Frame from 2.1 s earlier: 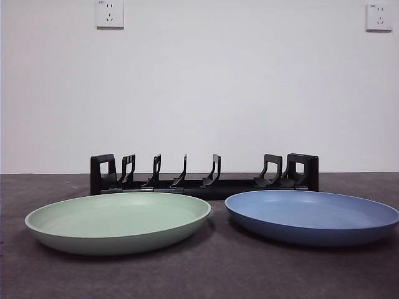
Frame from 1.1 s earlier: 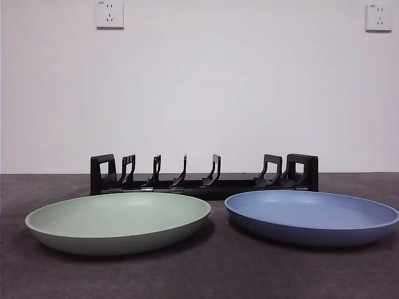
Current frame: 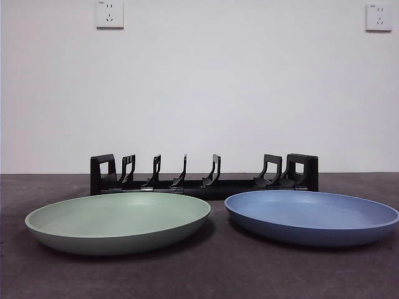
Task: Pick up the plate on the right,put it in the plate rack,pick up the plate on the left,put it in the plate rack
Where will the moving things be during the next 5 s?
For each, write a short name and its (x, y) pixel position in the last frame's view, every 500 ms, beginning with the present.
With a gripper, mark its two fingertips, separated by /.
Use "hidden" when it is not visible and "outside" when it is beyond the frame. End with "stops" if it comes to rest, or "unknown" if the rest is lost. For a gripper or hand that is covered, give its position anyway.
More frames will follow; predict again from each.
blue plate: (312, 218) (312, 218) (312, 218) (311, 218) (308, 217) (298, 184) (245, 36) (204, 25) (204, 29) (184, 24) (163, 9)
left gripper: outside outside outside outside (78, 34)/(72, 0) (90, 36)/(84, 0) (117, 27)/(111, 0) (123, 47)/(124, 6) (133, 37)/(136, 23) outside outside
right gripper: outside (383, 70)/(398, 74) (359, 167)/(398, 171) (360, 203)/(393, 205) (367, 210)/(381, 209) (361, 172)/(370, 171) (323, 40)/(330, 42) (287, 37)/(296, 38) (281, 36)/(288, 46) outside outside

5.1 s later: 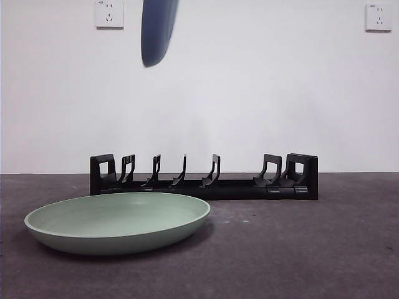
blue plate: (160, 7) (152, 72) (148, 130) (148, 139) (149, 142) stops
green plate: (118, 223) (118, 223) (118, 223) (118, 223) (118, 223) (118, 223) (118, 223) (118, 223) (118, 223) (117, 221) (149, 184)
left gripper: outside (161, 54)/(158, 49) (158, 118)/(154, 112) (160, 130)/(156, 123) (152, 116)/(158, 110) (139, 90)/(157, 85) outside outside outside outside outside
right gripper: outside outside outside outside outside outside (209, 103)/(245, 121) (182, 196)/(219, 202) (188, 208)/(205, 207) (191, 210)/(198, 207) (220, 159)/(227, 156)

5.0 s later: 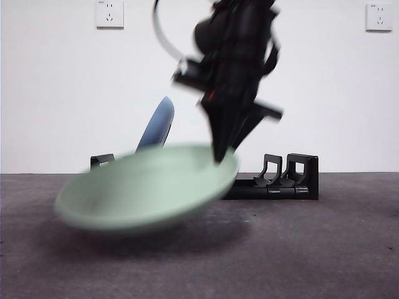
green plate: (147, 189) (205, 86) (216, 63) (210, 53) (215, 52) (226, 48) (243, 40) (222, 56) (206, 113) (205, 137) (208, 141)
left gripper: outside (100, 29)/(128, 24) (162, 73)/(179, 50) (174, 72)/(184, 50) (178, 66)/(181, 50) (202, 52)/(203, 39) (244, 24)/(241, 16) (237, 31)/(233, 26) (222, 101)/(219, 95) (221, 128)/(218, 122) (222, 140)/(220, 133)
right gripper: (218, 163)/(225, 160) (268, 77)/(276, 75) (281, 56)/(288, 56) (278, 47)/(286, 48) (283, 48)/(292, 50) (283, 47)/(292, 52) outside outside outside outside outside

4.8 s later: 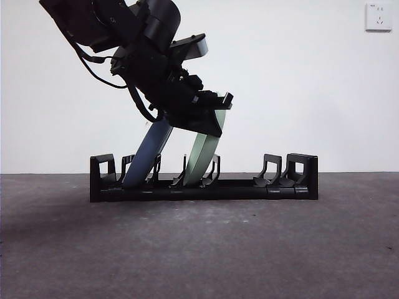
green plate: (206, 140) (210, 143) (212, 146) stops
left gripper: (220, 136)/(218, 129) (225, 145)/(223, 137) (220, 126)/(220, 116) (175, 52)/(192, 48) outside outside outside outside outside outside outside

